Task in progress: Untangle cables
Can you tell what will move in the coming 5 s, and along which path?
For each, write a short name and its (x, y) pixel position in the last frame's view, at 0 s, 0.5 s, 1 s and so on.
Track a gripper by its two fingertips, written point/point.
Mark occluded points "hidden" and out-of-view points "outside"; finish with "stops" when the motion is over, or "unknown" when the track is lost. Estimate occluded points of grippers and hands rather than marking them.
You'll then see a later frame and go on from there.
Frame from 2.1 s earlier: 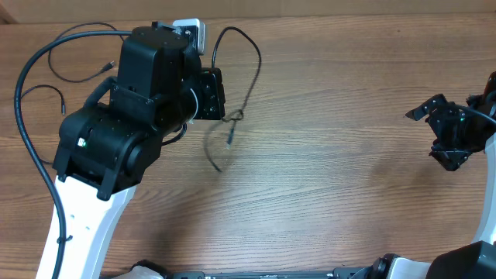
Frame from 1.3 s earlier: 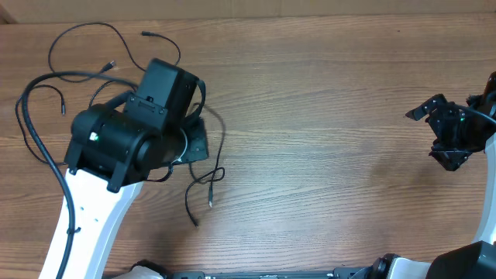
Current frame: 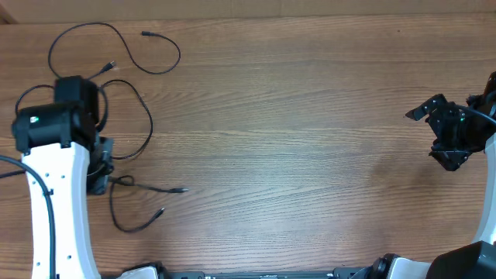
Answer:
black USB cable: (130, 197) (86, 210) (48, 215) (40, 213) (40, 213) (40, 212) (38, 212) (37, 212) (37, 206) (40, 204) (42, 206)
robot's left gripper: (96, 181)/(96, 181) (55, 199)/(54, 199) outside (14, 187)/(14, 187) (29, 188)/(30, 175) (19, 204)/(23, 174) (30, 255)/(29, 217) (28, 248)/(24, 215) (30, 229)/(30, 226) (34, 208)/(34, 207) (30, 233)/(30, 232)

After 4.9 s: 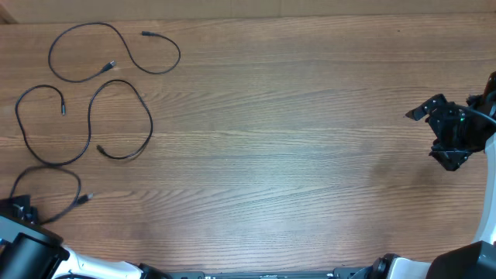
black USB cable: (43, 205) (36, 213) (36, 211) (36, 212) (36, 212) (36, 212) (36, 212) (36, 212) (36, 212) (39, 211) (46, 214)
robot's left gripper: (37, 227)/(37, 227) (20, 237)/(20, 236) (21, 243)/(19, 210) outside outside outside outside/(3, 256) outside outside (5, 257)/(17, 232) (37, 237)/(46, 211)

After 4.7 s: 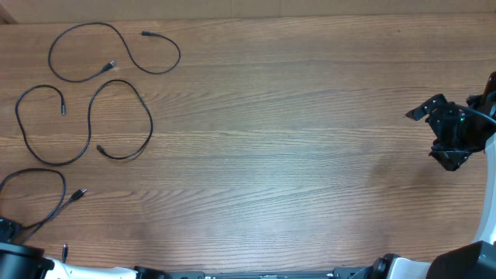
black USB cable: (40, 210) (51, 216) (63, 216) (66, 215) (67, 215) (67, 215) (67, 215) (58, 211) (52, 207) stops
robot's left gripper: (11, 252)/(23, 226) (50, 234)/(56, 207) (84, 219)/(82, 192) (87, 198)/(89, 172) (40, 206)/(57, 178) (9, 220)/(38, 188) (18, 217)/(37, 194) (13, 222)/(13, 221) (15, 236)/(17, 210) outside/(3, 163) (44, 140)/(68, 115)

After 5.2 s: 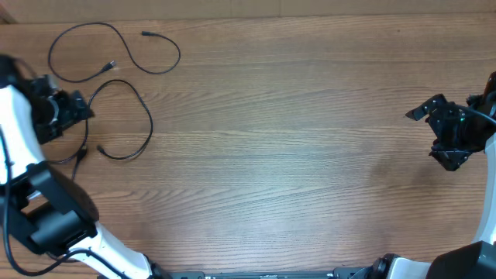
robot's left gripper: (65, 133)/(94, 115) (70, 128)/(105, 115) (65, 151)/(101, 140) (63, 176)/(91, 164) (70, 172)/(90, 163) (80, 174)/(89, 170) (80, 183)/(83, 182) (69, 183)/(91, 172) (60, 122)/(83, 106) (136, 88)/(171, 82) (150, 87)/(186, 85)
robot's right gripper: (409, 116)/(431, 151) (409, 116)/(431, 151) (409, 116)/(431, 151) (409, 116)/(431, 151) (409, 116)/(431, 151) (409, 116)/(431, 151) (409, 116)/(431, 151) (409, 116)/(431, 151) (409, 116)/(431, 151) (408, 115)/(429, 150) (389, 136)/(411, 171)

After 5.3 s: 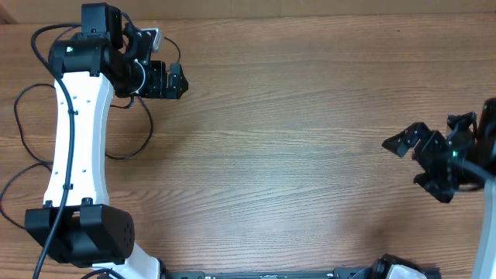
robot's right gripper: (385, 146)/(414, 177) (387, 167)/(420, 193) (392, 167)/(427, 194) (353, 128)/(391, 126) (317, 150)/(352, 126) (339, 166)/(379, 147) (339, 167)/(379, 150) (347, 161)/(387, 151) (353, 159)/(393, 152) stops

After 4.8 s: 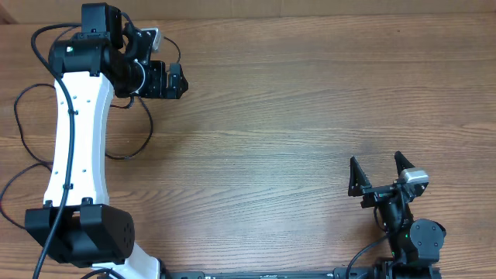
robot's left gripper: (149, 87)/(186, 86) (149, 87)/(186, 86) (149, 87)/(186, 86) (149, 87)/(186, 86) (160, 87)/(197, 88) (164, 79)/(206, 89) (145, 97)/(193, 110) (144, 136)/(191, 151) (146, 158)/(193, 178) (165, 145)/(207, 168) (148, 149)/(193, 162)

